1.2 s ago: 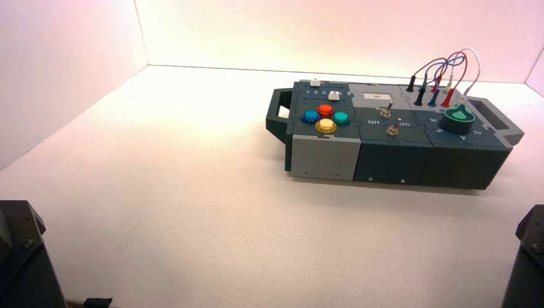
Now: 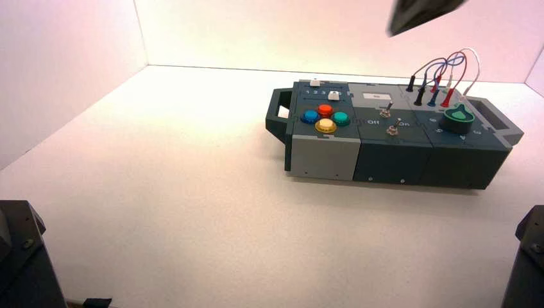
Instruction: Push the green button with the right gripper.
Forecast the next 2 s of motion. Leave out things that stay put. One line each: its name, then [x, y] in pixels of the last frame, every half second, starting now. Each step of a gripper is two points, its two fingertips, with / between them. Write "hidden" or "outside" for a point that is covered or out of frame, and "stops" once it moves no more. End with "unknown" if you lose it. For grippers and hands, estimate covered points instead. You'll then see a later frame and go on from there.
robot's right gripper: [404, 25]/[404, 25] [362, 81]/[363, 81] [352, 98]/[352, 98] [349, 112]/[349, 112] [351, 114]/[351, 114]

